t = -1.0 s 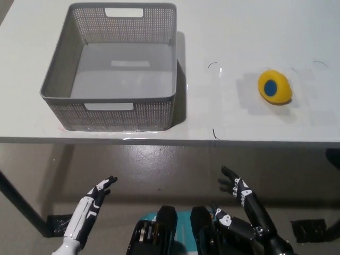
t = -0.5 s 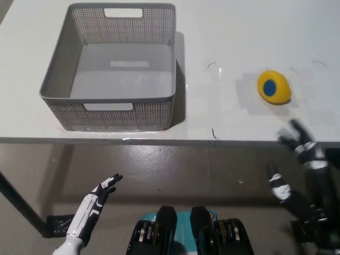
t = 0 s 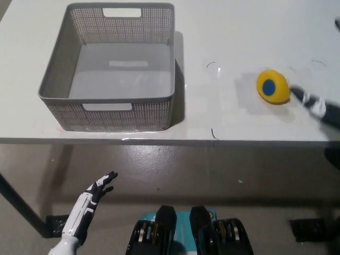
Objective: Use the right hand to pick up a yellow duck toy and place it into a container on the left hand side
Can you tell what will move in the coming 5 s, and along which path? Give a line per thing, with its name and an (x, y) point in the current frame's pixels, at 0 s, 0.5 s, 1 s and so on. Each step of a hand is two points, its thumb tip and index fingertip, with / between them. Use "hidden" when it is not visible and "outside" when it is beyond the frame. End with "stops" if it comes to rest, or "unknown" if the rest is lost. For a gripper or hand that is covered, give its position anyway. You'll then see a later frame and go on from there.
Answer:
yellow rubber duck: (276, 86) (276, 86) (276, 86) (276, 86) (276, 86) (278, 87) (276, 86) (277, 82) (278, 74) (275, 47) (268, 0)
left robot hand: (113, 188)/(117, 174) (110, 192)/(114, 177) (109, 194)/(113, 180) (109, 200)/(113, 184) (110, 200)/(113, 184) (112, 199)/(114, 182) (114, 194)/(115, 175) (115, 189)/(115, 168) (115, 191)/(115, 165) (115, 194)/(114, 164) (115, 199)/(114, 166)
right robot hand: (292, 88)/(336, 21) (268, 21)/(300, 0) (269, 45)/(289, 10) (268, 70)/(289, 35) (268, 78)/(289, 43) (267, 92)/(287, 61) (258, 100)/(277, 70) (263, 95)/(280, 66) (269, 81)/(278, 53) (272, 47)/(277, 31) (263, 0)/(274, 0)

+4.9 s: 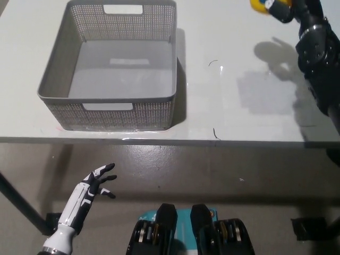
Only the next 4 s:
yellow rubber duck: (268, 0) hidden (149, 0) (117, 3) (89, 50) (90, 54) stops
left robot hand: (115, 197)/(114, 165) (114, 206)/(114, 172) (120, 210)/(121, 174) (127, 207)/(131, 171) (129, 203)/(133, 169) (129, 206)/(133, 171) (130, 198)/(132, 171) (123, 176)/(126, 158) (112, 151)/(117, 139)
right robot hand: (263, 0)/(274, 0) outside (144, 0)/(149, 0) (113, 0)/(117, 0) (97, 3)/(117, 0) (144, 0)/(175, 0) (221, 39)/(260, 3) (253, 115)/(289, 59) (231, 196)/(257, 141)

